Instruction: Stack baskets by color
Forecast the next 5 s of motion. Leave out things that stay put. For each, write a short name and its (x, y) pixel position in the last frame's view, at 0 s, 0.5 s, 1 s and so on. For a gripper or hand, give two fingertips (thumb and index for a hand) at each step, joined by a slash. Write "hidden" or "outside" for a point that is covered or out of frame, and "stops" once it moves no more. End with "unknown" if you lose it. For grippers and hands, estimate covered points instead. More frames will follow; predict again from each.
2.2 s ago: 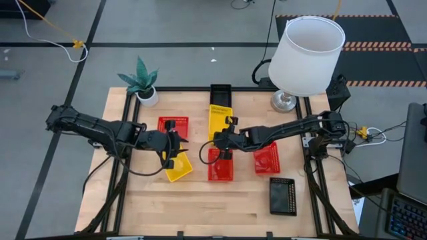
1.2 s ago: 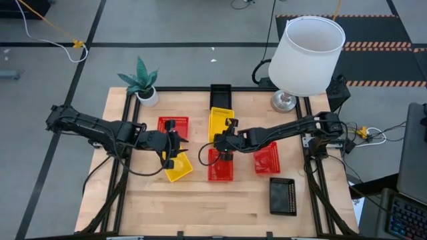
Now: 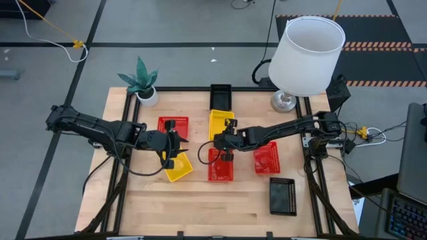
robot's left gripper: (188, 142)/(188, 149) (188, 142)/(188, 149) (188, 142)/(188, 149) (187, 142)/(187, 149) (178, 133)/(179, 140) (168, 132)/(169, 138) (169, 135)/(170, 141) (166, 135)/(167, 141) (166, 133)/(167, 139) (167, 133)/(168, 139) (169, 133)/(169, 138)
robot's right gripper: (219, 138)/(219, 137) (218, 138)/(219, 136) (217, 140)/(218, 134) (223, 147)/(224, 140) (233, 157)/(234, 150) (237, 164)/(237, 156) stops

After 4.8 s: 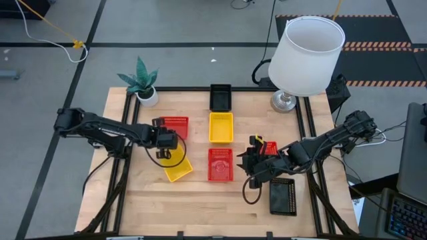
red plastic basket: (173, 128) (173, 125) (187, 128) (200, 147) (214, 159) (220, 160) (219, 165) stops
robot's left gripper: (167, 133)/(167, 139) (170, 135)/(170, 135) (179, 134)/(178, 135) (190, 152)/(190, 152) (203, 159)/(203, 159) (209, 158)/(209, 159) stops
robot's right gripper: (237, 163)/(237, 156) (237, 163)/(237, 156) (237, 163)/(237, 156) (247, 168)/(247, 160) (257, 171)/(258, 163) (255, 173)/(256, 166) (251, 178)/(252, 171) stops

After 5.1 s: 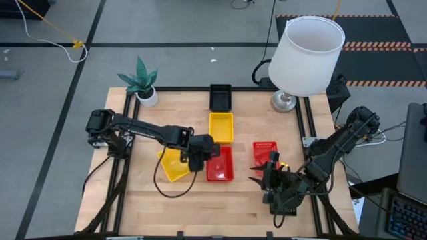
robot's left gripper: (211, 159)/(208, 159) (213, 154)/(207, 156) (213, 152)/(210, 156) (204, 156)/(204, 157) (199, 163)/(199, 164) (199, 166)/(198, 167) (199, 165)/(199, 166) (202, 164)/(201, 165) stops
robot's right gripper: (249, 177)/(250, 169) (249, 177)/(250, 169) (249, 177)/(250, 169) (244, 181)/(245, 173) (253, 192)/(253, 185) (276, 202)/(274, 194) (291, 209)/(288, 201) (297, 207)/(292, 201) (300, 199)/(293, 194) (299, 201)/(294, 199) (297, 200)/(294, 199)

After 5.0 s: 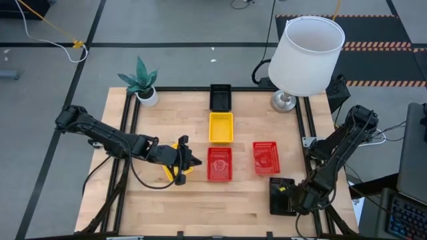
black plastic basket: (283, 197) (281, 193) (272, 191) (256, 167) (243, 140) (231, 113) (223, 95) (221, 91) (219, 93) stops
human hand: outside outside outside outside outside outside (274, 217)/(262, 232) (268, 208)/(258, 223) (262, 200)/(252, 215) (260, 198)/(251, 214) (261, 202)/(252, 217)
robot's left gripper: (202, 163)/(202, 164) (202, 162)/(202, 164) (202, 162)/(202, 164) (201, 164)/(201, 166) (201, 166)/(201, 167) (201, 166)/(201, 167) (203, 155)/(203, 156) (203, 149)/(203, 150) stops
robot's right gripper: (297, 200)/(294, 199) (293, 201)/(292, 201) (286, 199)/(286, 199) (266, 173)/(266, 173) (249, 148)/(249, 148) (238, 116)/(238, 116) (233, 98)/(233, 98) (231, 95)/(231, 95) (229, 94)/(229, 94) stops

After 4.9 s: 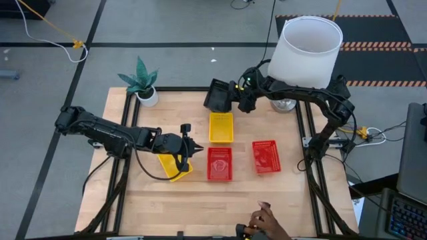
human hand: (260, 202)/(252, 217) (264, 202)/(254, 217) (264, 201)/(254, 216) (265, 199)/(256, 214) (265, 199)/(255, 214) (264, 200)/(255, 214) (264, 201)/(255, 215) (264, 207)/(257, 220) (272, 216)/(262, 228) (275, 221)/(265, 232) (274, 223)/(264, 233)
robot's left gripper: (203, 148)/(203, 149) (204, 147)/(203, 148) (205, 121)/(205, 123) (212, 103)/(212, 112) (217, 103)/(216, 109) (214, 102)/(214, 106) stops

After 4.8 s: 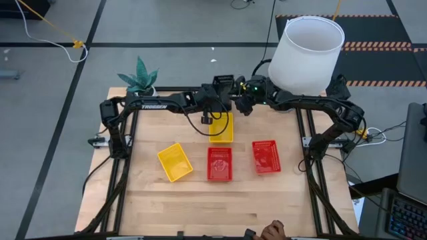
robot's right gripper: (228, 96)/(227, 92) (228, 100)/(227, 95) (229, 105)/(228, 95) (237, 107)/(239, 95) (239, 120)/(242, 108) (244, 116)/(247, 104) stops

